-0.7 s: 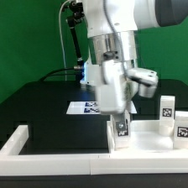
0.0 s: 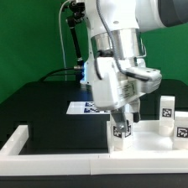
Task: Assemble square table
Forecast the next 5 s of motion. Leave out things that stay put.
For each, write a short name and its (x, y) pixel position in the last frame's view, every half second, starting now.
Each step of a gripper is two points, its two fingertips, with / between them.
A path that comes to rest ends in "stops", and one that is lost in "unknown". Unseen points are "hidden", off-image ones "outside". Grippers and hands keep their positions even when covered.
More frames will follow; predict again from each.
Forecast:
gripper: (134, 123)/(124, 131) (124, 123)/(131, 129) (111, 124)/(132, 132) (117, 126)/(123, 131) (121, 126)/(114, 130) (128, 123)/(124, 130) (120, 122)/(134, 130) (113, 123)/(138, 129) (121, 124)/(127, 128) (129, 125)/(122, 130) (134, 124)/(116, 132)

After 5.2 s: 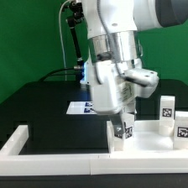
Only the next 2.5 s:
gripper: (129, 123)/(122, 132) (119, 122)/(131, 131) (119, 122)/(140, 131) (127, 124)/(131, 129) (130, 125)/(127, 131) (131, 124)/(126, 131)

